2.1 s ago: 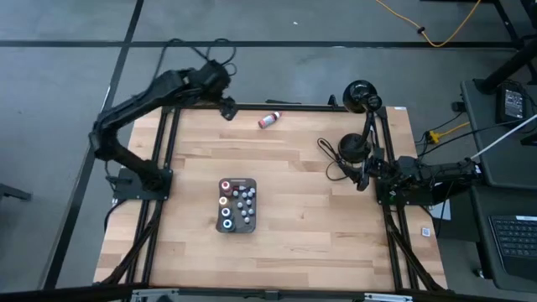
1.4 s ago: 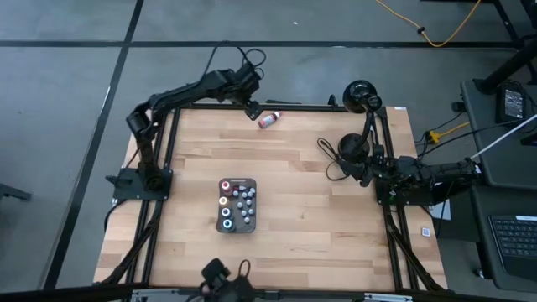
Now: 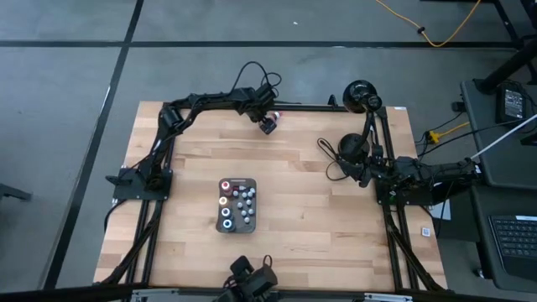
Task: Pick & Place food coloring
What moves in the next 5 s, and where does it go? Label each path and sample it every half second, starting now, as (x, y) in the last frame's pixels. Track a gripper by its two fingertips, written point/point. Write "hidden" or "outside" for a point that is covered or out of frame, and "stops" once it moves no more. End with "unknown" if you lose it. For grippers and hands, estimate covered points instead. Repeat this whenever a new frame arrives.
pink food coloring bottle: (269, 120) (272, 121) (274, 122) (270, 130) (265, 139) (260, 148) stops
robot's left gripper: (261, 117)/(268, 126) (263, 121)/(266, 124) (268, 126)/(270, 129) (274, 130)/(276, 134) (261, 144)/(261, 149) (255, 148)/(255, 154) stops
robot's right gripper: (338, 163)/(339, 155) (338, 163)/(339, 155) (343, 163)/(342, 151) (338, 148)/(340, 133) (310, 128)/(313, 111) (268, 146)/(273, 129) (267, 152)/(273, 135) (270, 151)/(271, 145) (271, 155)/(271, 152) (269, 156)/(272, 143) (267, 148)/(271, 135)

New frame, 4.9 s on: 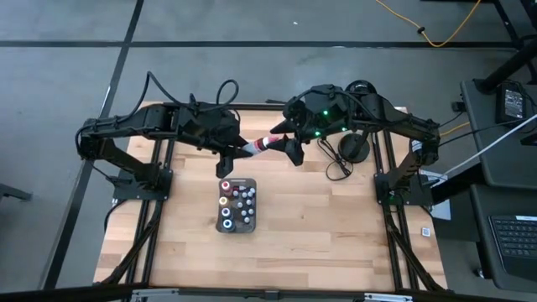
pink food coloring bottle: (258, 146) (258, 146) (258, 146) (258, 146) (247, 167) (242, 201) (242, 215) (241, 219) (239, 222) stops
robot's left gripper: (251, 147)/(252, 153) (251, 147)/(252, 153) (251, 147)/(252, 153) (238, 129)/(239, 142) (198, 105)/(198, 124) (193, 107)/(192, 126) (192, 110)/(190, 129) stops
robot's right gripper: (267, 148)/(271, 135) (263, 150)/(266, 138) (265, 148)/(266, 141) (267, 147)/(268, 140) (254, 167)/(255, 161) (251, 203)/(252, 196) (251, 212)/(251, 205) (248, 216)/(248, 209) (247, 223)/(247, 216) (244, 224)/(243, 217) (244, 226)/(242, 215)

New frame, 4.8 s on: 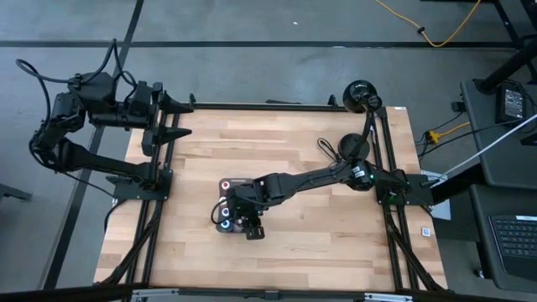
robot's left gripper: (194, 111)/(193, 130) (195, 111)/(193, 130) (173, 102)/(171, 121) (158, 100)/(155, 120) (170, 118)/(165, 135) (163, 123)/(154, 140) (167, 124)/(161, 142) (169, 126)/(167, 144) (186, 137)/(185, 154) (189, 139)/(188, 155) (190, 140)/(188, 156)
robot's right gripper: (244, 226)/(243, 216) (244, 226)/(243, 215) (240, 223)/(239, 213) (221, 207)/(219, 195) (220, 185)/(219, 172) (213, 188)/(214, 174) (269, 177)/(269, 166) (300, 187)/(299, 177) (319, 184)/(317, 175) (327, 177)/(326, 169) (333, 178)/(332, 171)

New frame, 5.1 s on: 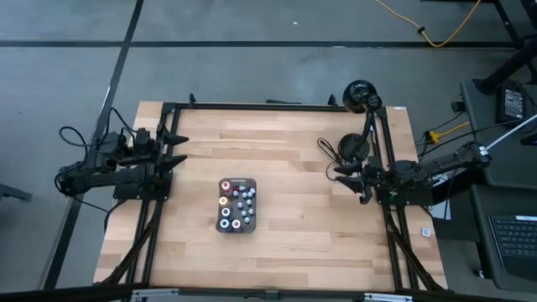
robot's left gripper: (190, 140)/(188, 156) (190, 144)/(187, 160) (186, 133)/(186, 150) (193, 135)/(194, 154) (201, 144)/(200, 162) (209, 143)/(211, 158) (212, 148)/(215, 163) stops

